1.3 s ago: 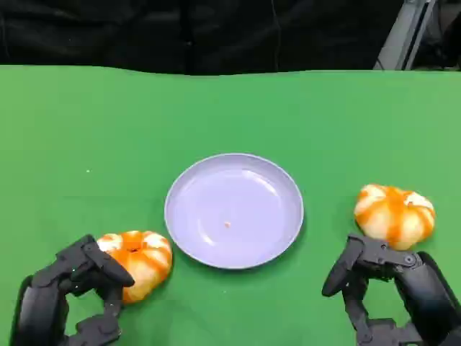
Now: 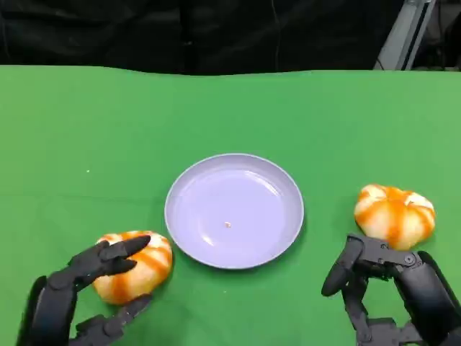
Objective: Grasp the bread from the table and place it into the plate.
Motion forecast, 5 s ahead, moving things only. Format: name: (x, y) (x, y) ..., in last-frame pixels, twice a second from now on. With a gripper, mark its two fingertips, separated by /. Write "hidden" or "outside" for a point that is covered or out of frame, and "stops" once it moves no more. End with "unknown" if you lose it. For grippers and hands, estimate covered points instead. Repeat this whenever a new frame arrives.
orange-striped bread bun: (133, 267) (133, 267) (133, 267) (129, 265) (134, 254) (159, 221) (190, 202) (203, 213) (217, 223) (222, 228) (222, 228)
left gripper: (151, 296)/(150, 238) (149, 303)/(152, 233) (145, 306)/(153, 231) (141, 296)/(148, 241) (145, 278)/(150, 237) (169, 242)/(175, 202) (193, 220)/(201, 173) (197, 230)/(200, 166) (201, 241)/(199, 159) (182, 255)/(182, 185) (142, 271)/(157, 235)

